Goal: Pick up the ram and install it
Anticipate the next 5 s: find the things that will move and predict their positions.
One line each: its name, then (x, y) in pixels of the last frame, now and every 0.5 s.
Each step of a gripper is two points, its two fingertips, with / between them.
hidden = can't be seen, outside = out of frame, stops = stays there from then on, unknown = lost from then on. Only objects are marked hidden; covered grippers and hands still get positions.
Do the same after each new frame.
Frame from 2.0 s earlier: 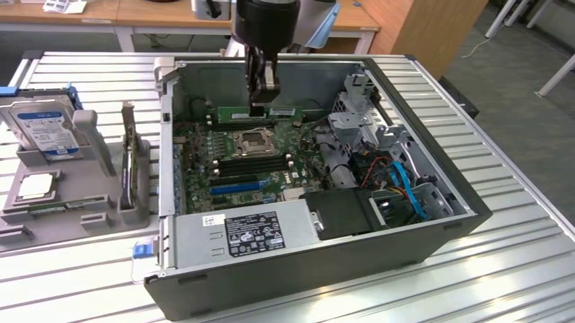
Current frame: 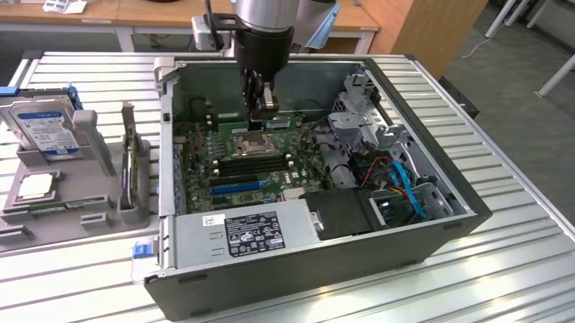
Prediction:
green RAM stick: (257, 127) (256, 132) (255, 136) (254, 140) (253, 143) (252, 145) (252, 146) (252, 147) (252, 150) (252, 154) (252, 157)
robot gripper: (255, 128)/(255, 125) (254, 133)/(254, 130) (253, 138)/(253, 134) (252, 142)/(252, 138) (252, 145)/(252, 141) (252, 147)/(252, 143) (252, 148)/(252, 144) (252, 149)/(252, 145) (252, 152)/(252, 148) (251, 155)/(251, 152) (251, 158)/(251, 155)

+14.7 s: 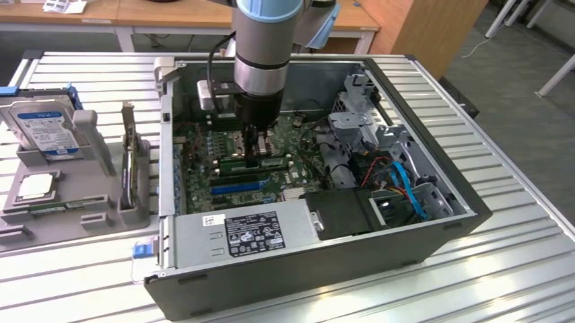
robot gripper: (252, 167)/(252, 163) (252, 163)/(252, 159) (252, 159)/(252, 154) (252, 154)/(252, 150) (252, 152)/(252, 148) (252, 151)/(252, 146) (253, 148)/(253, 144) (253, 144)/(253, 140) (254, 143)/(254, 138) stops

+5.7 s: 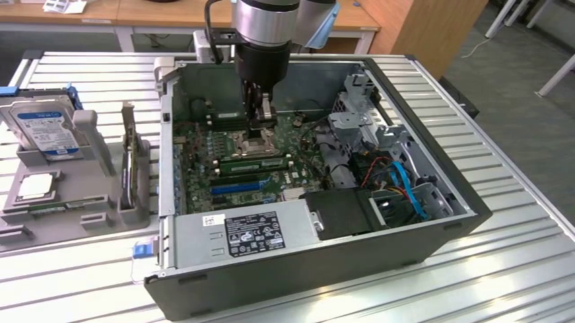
robot gripper: (254, 137)/(254, 133) (255, 138)/(255, 133) (255, 140)/(255, 133) (257, 140)/(257, 133) (260, 139)/(260, 133) (263, 137)/(263, 132) (276, 135)/(276, 132) (286, 135)/(286, 131) (290, 136)/(290, 132) (291, 138)/(291, 135) (290, 141)/(290, 137)

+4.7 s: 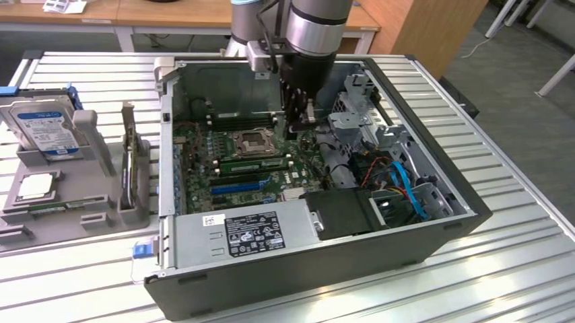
robot gripper: (291, 139)/(291, 135) (290, 142)/(290, 139) (289, 145)/(289, 142) (289, 150)/(289, 146) (288, 153)/(288, 150) (287, 156)/(287, 152) (286, 158)/(286, 155) stops

